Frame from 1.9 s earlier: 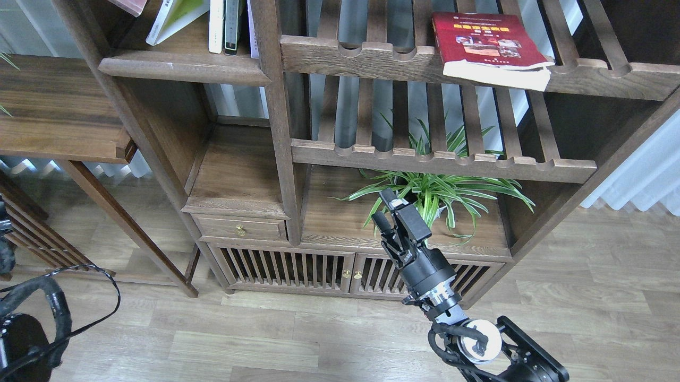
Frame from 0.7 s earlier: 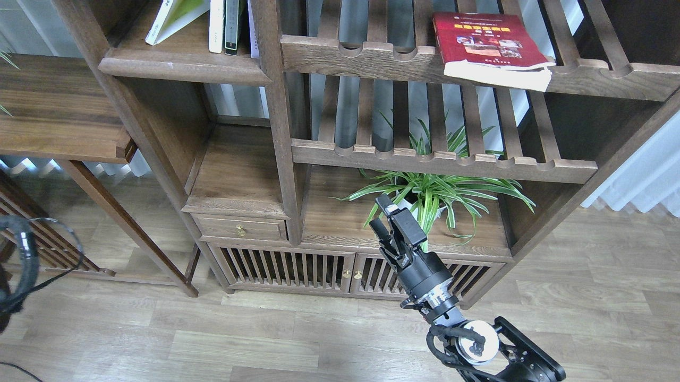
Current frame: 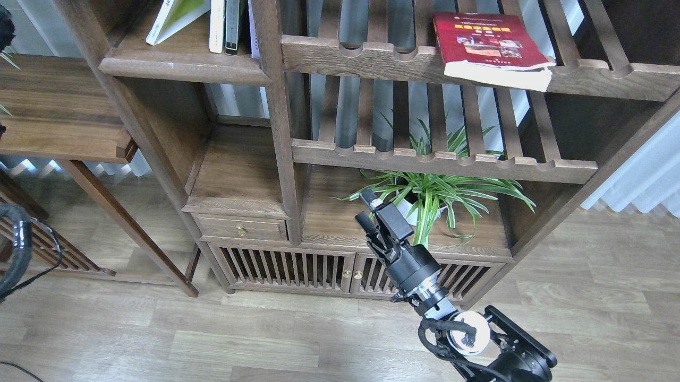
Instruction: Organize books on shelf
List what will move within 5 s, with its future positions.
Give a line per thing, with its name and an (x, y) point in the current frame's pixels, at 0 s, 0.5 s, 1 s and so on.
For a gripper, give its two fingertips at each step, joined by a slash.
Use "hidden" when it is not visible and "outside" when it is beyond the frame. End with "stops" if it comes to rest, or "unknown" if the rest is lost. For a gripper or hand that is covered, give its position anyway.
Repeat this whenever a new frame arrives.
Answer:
robot's left gripper: outside outside outside outside outside outside outside (109, 25)/(131, 38) (178, 104)/(225, 135) (225, 162)/(266, 191) (219, 189)/(258, 218)
robot's right gripper: (380, 192)/(341, 215) (381, 194)/(342, 217) (381, 196)/(342, 219) (379, 192)/(340, 215) (378, 192)/(339, 216) (394, 178)/(353, 199) (458, 117)/(408, 128) (484, 98)/(430, 107) (496, 82)/(442, 90) (493, 81)/(441, 88) (511, 63)/(455, 72)

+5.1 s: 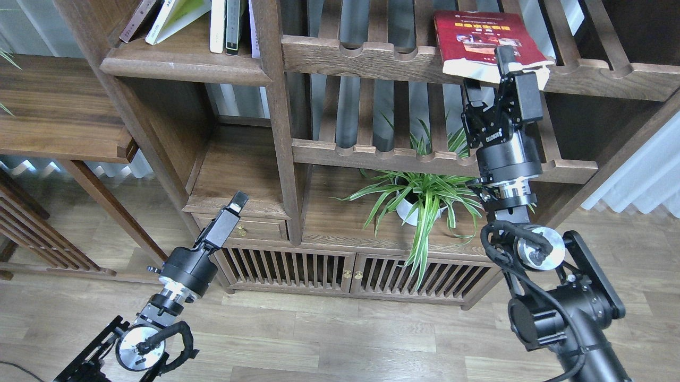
red book: (491, 49) (491, 49) (491, 49) (497, 45) (528, 28) (451, 81) (373, 152) (337, 187) (330, 219) (312, 232) (295, 247)
robot's left gripper: (216, 189)/(255, 218) (213, 197)/(250, 227) (202, 209)/(239, 238) (201, 207)/(238, 236) (199, 198)/(237, 227) (167, 181)/(206, 207) (154, 181)/(193, 208) (169, 188)/(208, 214) (213, 199)/(247, 228) (239, 212)/(270, 242) (268, 229)/(292, 257)
robot's right gripper: (512, 63)/(456, 73) (509, 60)/(455, 71) (492, 49)/(453, 58) (489, 32)/(487, 32) (506, 27)/(503, 27) (415, 114)/(412, 115) (356, 178)/(354, 179) (314, 221)/(312, 223) (316, 242)/(314, 244) (299, 257)/(297, 259) (284, 270)/(282, 273)

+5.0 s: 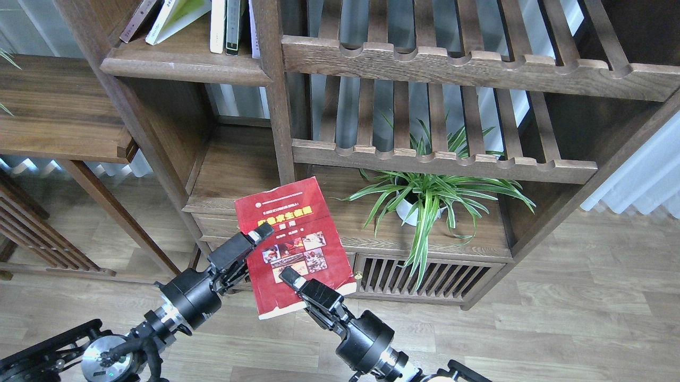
red book: (294, 247) (296, 244) (297, 240) (297, 239) (277, 223) (185, 149) (94, 75) (55, 16) hidden hidden hidden
robot's left gripper: (268, 229)/(292, 257) (282, 228)/(294, 243) (289, 224)/(291, 226) (287, 222)/(290, 225) (263, 215)/(265, 218) (165, 147)/(168, 150) (67, 29)/(71, 34) outside outside outside outside
robot's right gripper: (284, 270)/(282, 273) (283, 270)/(280, 272) (284, 268)/(280, 272) (300, 256)/(271, 288) (336, 237)/(304, 266) (366, 216)/(333, 241) (368, 219)/(336, 243) (367, 220)/(336, 245) (366, 220)/(334, 245) (364, 213)/(332, 238) (363, 212)/(331, 238)

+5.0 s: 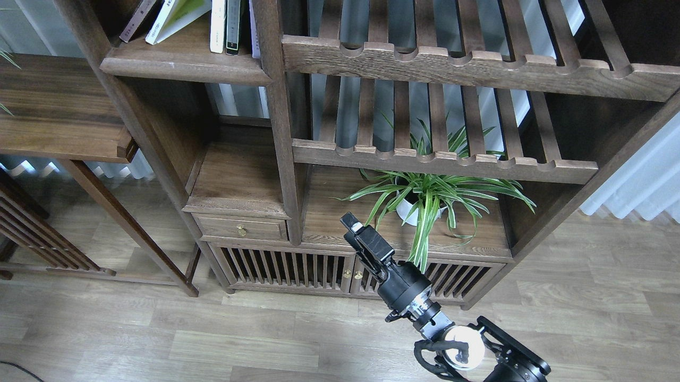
robot's right gripper: (363, 212)/(331, 238) (356, 210)/(325, 236) (354, 208)/(321, 236) (351, 206)/(315, 237) (343, 206)/(306, 239) (337, 209)/(300, 243) (332, 210)/(296, 246) (330, 210)/(293, 246) (331, 210)/(294, 246) (344, 183)/(303, 215) (336, 157)/(292, 192)

